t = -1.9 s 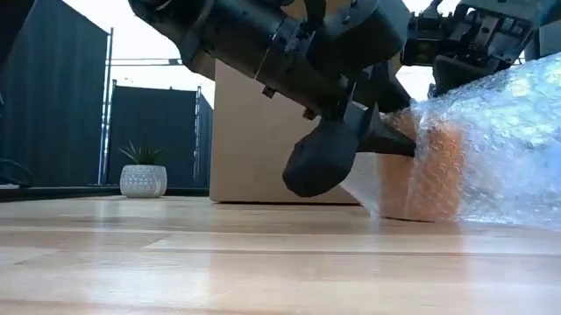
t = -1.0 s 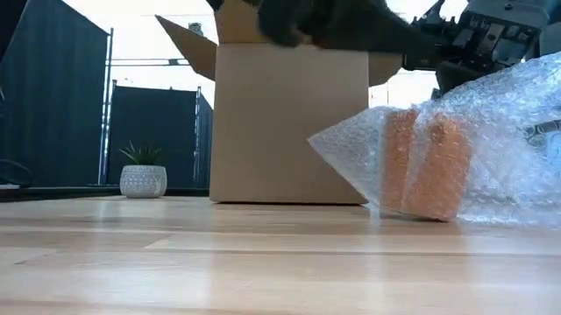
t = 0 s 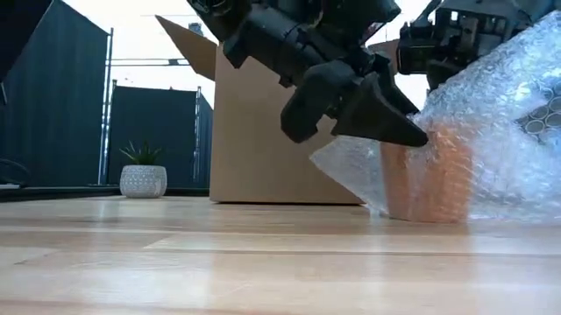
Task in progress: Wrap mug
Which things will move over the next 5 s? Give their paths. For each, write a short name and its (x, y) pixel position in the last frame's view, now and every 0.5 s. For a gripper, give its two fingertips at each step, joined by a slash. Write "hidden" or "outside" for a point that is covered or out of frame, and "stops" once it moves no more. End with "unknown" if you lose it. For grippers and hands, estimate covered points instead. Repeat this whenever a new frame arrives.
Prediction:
bubble wrap sheet: (466, 141) (463, 140) (460, 140) (460, 139) (460, 138) (460, 140) (460, 145) (460, 145) (466, 142) (472, 139) (464, 124)
left gripper: (426, 141)/(422, 116) (423, 143)/(419, 116) (421, 145)/(415, 116) (424, 148)/(417, 116) (430, 150)/(421, 116) (431, 150)/(421, 116) (433, 151)/(422, 116) (414, 118)/(414, 98) (415, 131)/(412, 106) (415, 144)/(410, 115) (408, 164)/(399, 134)
right gripper: (431, 125)/(440, 123) (422, 119)/(435, 119) (413, 114)/(430, 116) (411, 107)/(425, 113) (418, 83)/(420, 102) (425, 83)/(427, 100) (422, 121)/(440, 118) (429, 120)/(443, 118) (432, 119)/(445, 117) (435, 119)/(447, 115) (418, 105)/(431, 101)

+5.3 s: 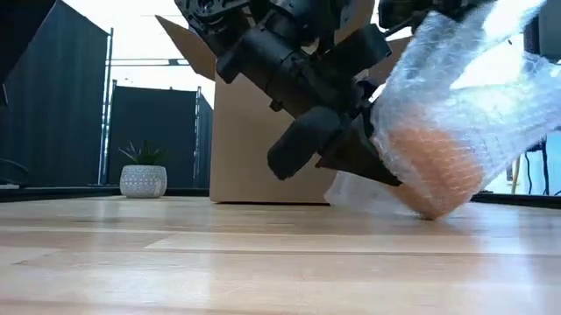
orange mug: (428, 170) (476, 185) (482, 184) (478, 185) (468, 183) (432, 169) (358, 144) (362, 146) (376, 161) stops
bubble wrap sheet: (451, 118) (475, 140) (483, 132) (483, 128) (478, 121) (455, 114) (403, 109) (402, 112) (407, 128) (408, 131) (404, 137)
left gripper: (401, 184)/(392, 157) (406, 175)/(408, 158) (411, 167)/(414, 150) (427, 153)/(429, 135) (445, 150)/(445, 130) (418, 141)/(419, 125) (329, 112)/(336, 105) (325, 108)/(334, 103) (352, 108)/(362, 103) (359, 108)/(370, 103) (357, 109)/(367, 105)
right gripper: (405, 99)/(419, 96) (426, 131)/(443, 131) (469, 108)/(486, 108) (494, 110)/(512, 110) (502, 98)/(518, 98) (501, 76)/(517, 77) (493, 68)/(513, 72) (494, 67)/(513, 71) (499, 51)/(515, 57) (487, 17)/(503, 23) (421, 60)/(444, 66)

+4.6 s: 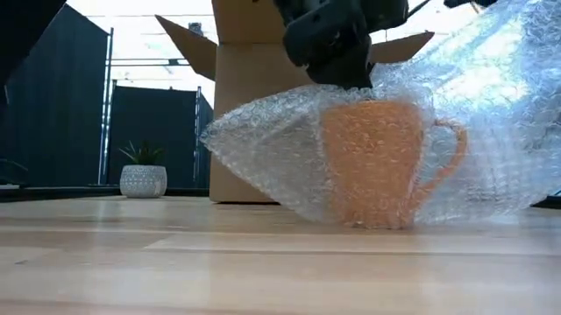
orange mug: (379, 164) (379, 164) (378, 164) (376, 163) (373, 161) (369, 160) (367, 159) (366, 162) stops
bubble wrap sheet: (408, 131) (403, 138) (397, 141) (396, 139) (393, 135) (390, 130) (386, 131) (388, 141) (395, 143) stops
left gripper: (359, 108)/(370, 103) (357, 109)/(366, 105) (356, 91)/(364, 85) (352, 71)/(359, 66) (346, 92)/(357, 85) (340, 112)/(355, 104) (337, 121)/(354, 112) (361, 96)/(368, 91) (334, 120)/(350, 110) (340, 134)/(359, 121) (343, 117)/(361, 106)
right gripper: (484, 9)/(500, 16) (406, 73)/(430, 79) (409, 85)/(422, 92) (402, 85)/(413, 91) (386, 82)/(395, 88) (370, 79)/(377, 86) (367, 88)/(379, 95) (386, 93)/(397, 100) stops

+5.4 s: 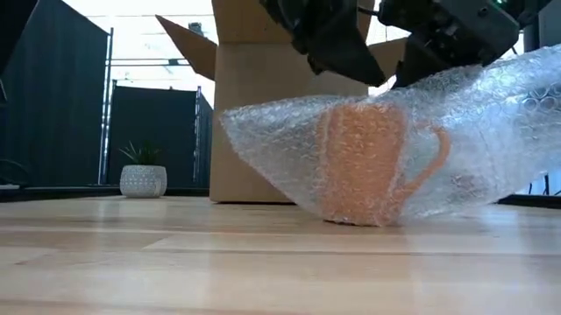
orange mug: (368, 164) (368, 164) (367, 163) (368, 164) (367, 164) (364, 163) (356, 162) (350, 165) (361, 158) (390, 161) (377, 157)
left gripper: (377, 85)/(384, 80) (362, 102)/(374, 95) (348, 120)/(364, 110) (342, 127)/(361, 116) (340, 127)/(360, 116) (337, 127)/(356, 116) (331, 127)/(350, 116) (323, 128)/(343, 117) (311, 78)/(325, 70) (317, 74)/(331, 60) (302, 123)/(322, 101)
right gripper: (388, 93)/(400, 100) (391, 91)/(407, 97) (394, 89)/(414, 94) (405, 77)/(416, 71) (408, 73)/(410, 60) (389, 88)/(400, 86) (377, 94)/(393, 99) (378, 95)/(393, 99) (399, 101)/(415, 107) (429, 131)/(445, 133) (406, 116)/(422, 120)

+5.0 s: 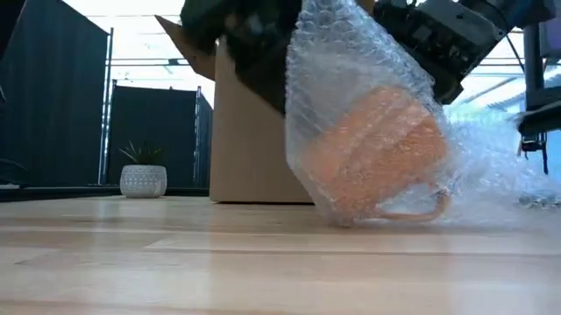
orange mug: (377, 157) (394, 159) (412, 87) hidden hidden hidden hidden hidden hidden hidden hidden
bubble wrap sheet: (396, 136) (391, 143) (423, 103) hidden hidden hidden hidden hidden hidden hidden hidden
cardboard box: (291, 107) (291, 107) (291, 107) (291, 107) (291, 107) (291, 107) (292, 107) (300, 106) (305, 105) stops
left gripper: (302, 123)/(322, 101) (282, 164)/(320, 136) (288, 127)/(294, 89) outside outside outside (224, 9)/(226, 3) (222, 9)/(221, 3) (221, 10)/(219, 3) (221, 10)/(219, 3) outside
right gripper: (406, 116)/(422, 120) (383, 115)/(401, 120) outside outside outside outside (320, 74)/(331, 79) (324, 71)/(338, 76) outside outside outside

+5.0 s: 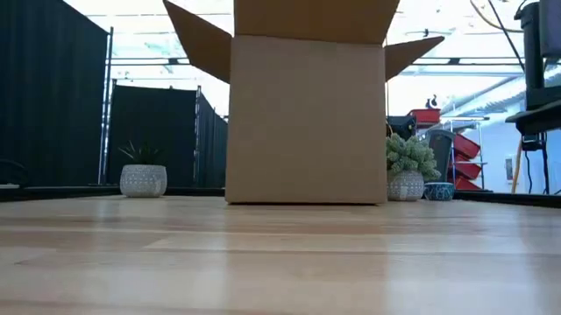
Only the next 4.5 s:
left gripper: outside outside (189, 36)/(186, 31) (204, 63)/(201, 58) (193, 86)/(189, 81) (170, 91)/(167, 86) (146, 89)/(143, 86) (138, 72)/(135, 67) stops
right gripper: outside outside (447, 40)/(456, 34) (418, 91)/(425, 85) (435, 90)/(440, 86) (447, 87)/(452, 83) (448, 96)/(453, 92) (448, 94)/(453, 89) (450, 81)/(455, 76) (451, 70)/(457, 66)

